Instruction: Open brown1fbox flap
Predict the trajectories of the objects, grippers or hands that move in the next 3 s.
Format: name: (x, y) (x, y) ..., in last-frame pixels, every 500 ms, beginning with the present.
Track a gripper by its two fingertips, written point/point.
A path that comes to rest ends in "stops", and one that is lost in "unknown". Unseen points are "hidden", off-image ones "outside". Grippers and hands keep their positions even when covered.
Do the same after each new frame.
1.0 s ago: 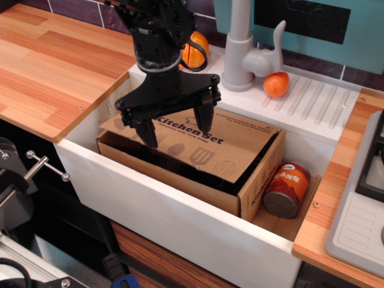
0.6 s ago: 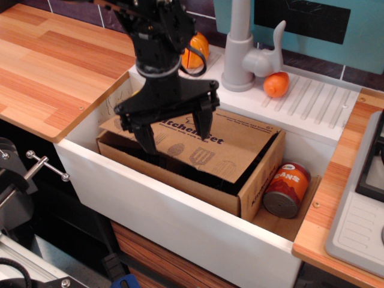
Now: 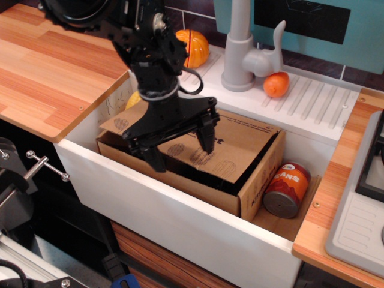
brown cardboard box flap: (191, 133) (191, 133) (191, 133) (193, 131) (195, 118) (205, 84) (212, 70)
black robot gripper: (161, 171)/(209, 152) (170, 172)/(216, 151) (170, 178)/(214, 157) (172, 174)/(216, 154) (173, 148)/(220, 133) (190, 90)/(239, 74) (198, 63)/(248, 48)

